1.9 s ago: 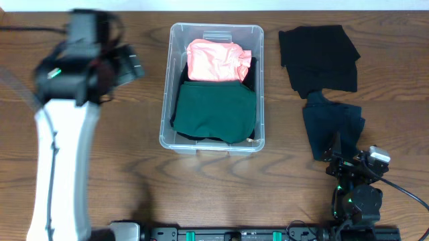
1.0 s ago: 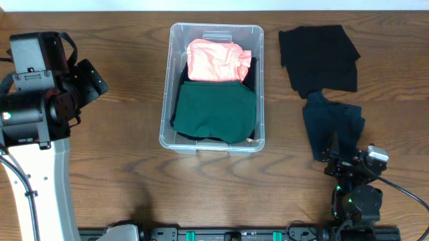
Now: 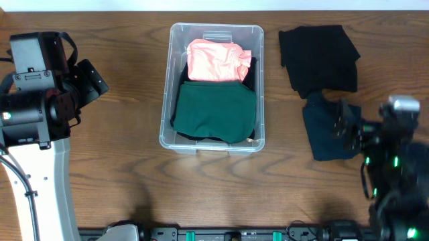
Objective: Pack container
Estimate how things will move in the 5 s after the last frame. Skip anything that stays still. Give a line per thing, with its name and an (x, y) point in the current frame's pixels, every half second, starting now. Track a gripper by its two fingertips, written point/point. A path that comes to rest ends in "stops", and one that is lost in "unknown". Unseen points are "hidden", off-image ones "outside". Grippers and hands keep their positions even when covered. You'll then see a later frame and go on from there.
navy folded garment: (333, 127) (333, 127) (333, 127) (333, 127) (333, 127) (335, 127) (339, 128) (343, 127) (344, 125) (345, 122) (351, 122)
robot's right gripper: (342, 99)/(387, 103) (324, 94)/(364, 97) (306, 104)/(344, 103) (296, 120)/(330, 115) (296, 139)/(327, 134) (309, 126)/(340, 122) (319, 124)/(350, 121) (307, 132)/(336, 121) (315, 138)/(344, 131) (334, 137)/(360, 131) (335, 137)/(360, 128)

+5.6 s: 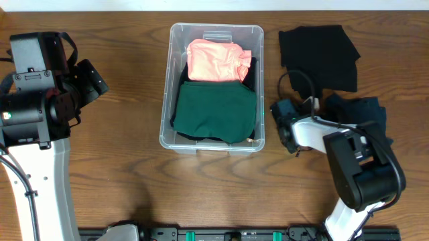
navy folded garment: (358, 123) (357, 121) (357, 121) (353, 123) (322, 92) (261, 7) (209, 35) (209, 44) (208, 51) stops
robot's right gripper: (329, 134)/(351, 121) (345, 137)/(370, 127) (347, 138)/(355, 135) (346, 139)/(346, 139) (333, 100)/(333, 100) (290, 24)/(290, 24) (228, 42)/(228, 42) (204, 77)/(217, 63) (216, 39)/(232, 30) (220, 38)/(220, 38) (217, 50)/(217, 50)

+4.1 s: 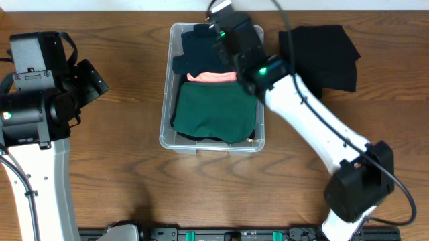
black folded garment: (319, 60) (319, 60) (319, 60) (319, 60) (319, 60) (319, 60) (319, 60) (322, 61) (333, 67) (344, 72) (352, 76)
robot's right gripper: (230, 32)/(236, 29) (217, 43)/(217, 43) (217, 50)/(217, 50) (218, 42)/(221, 41) (306, 35)/(328, 36) (309, 55)/(339, 57) (303, 65)/(316, 64) (305, 53)/(321, 54) (303, 82)/(321, 83) (326, 94)/(345, 91) (329, 75)/(349, 65)

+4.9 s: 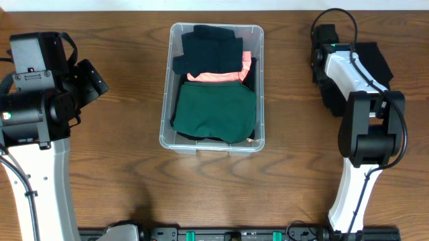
black folded garment: (352, 76) (351, 76) (351, 76) (351, 75) (351, 74) (354, 74) (361, 73) (363, 72) (363, 72) (366, 71) (373, 68)
robot's right gripper: (333, 78)/(352, 71) (315, 71)/(342, 58) (308, 64)/(338, 58) (295, 81)/(324, 73) (311, 82)/(339, 71) (328, 81)/(355, 68) (335, 84)/(358, 71) (337, 87)/(359, 72) (331, 86)/(351, 69) (351, 89)/(375, 76) (353, 91)/(364, 85)

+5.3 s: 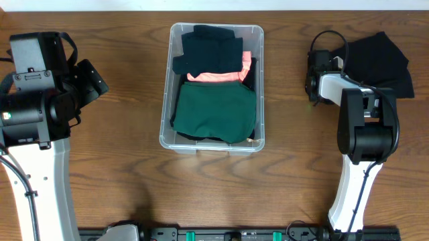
black folded garment: (372, 69) (369, 72) (333, 54) (323, 44) (313, 34) (302, 26) (279, 22) (249, 20) (223, 15) (240, 39) (224, 42)
robot's right gripper: (355, 91)/(355, 91) (350, 87)/(350, 87) (349, 60)/(349, 59) (348, 57)/(348, 57) (348, 18)/(348, 18) (322, 4)/(322, 4) outside outside outside (255, 10)/(255, 10) (234, 8)/(234, 8)

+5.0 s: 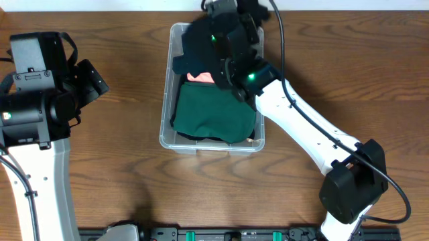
black folded garment: (224, 42) (224, 47) (217, 51) (212, 61) (210, 69) (210, 70) (210, 72) (212, 78) (214, 81) stops
robot's right gripper: (234, 8)/(234, 8) (237, 23)/(237, 23) (212, 46)/(212, 46) (207, 87)/(207, 87) (221, 97)/(222, 96) (221, 85)/(243, 63) (218, 60)/(218, 60) (224, 103)/(224, 103) (213, 65)/(213, 65) (235, 31)/(235, 31) (232, 50)/(232, 50)

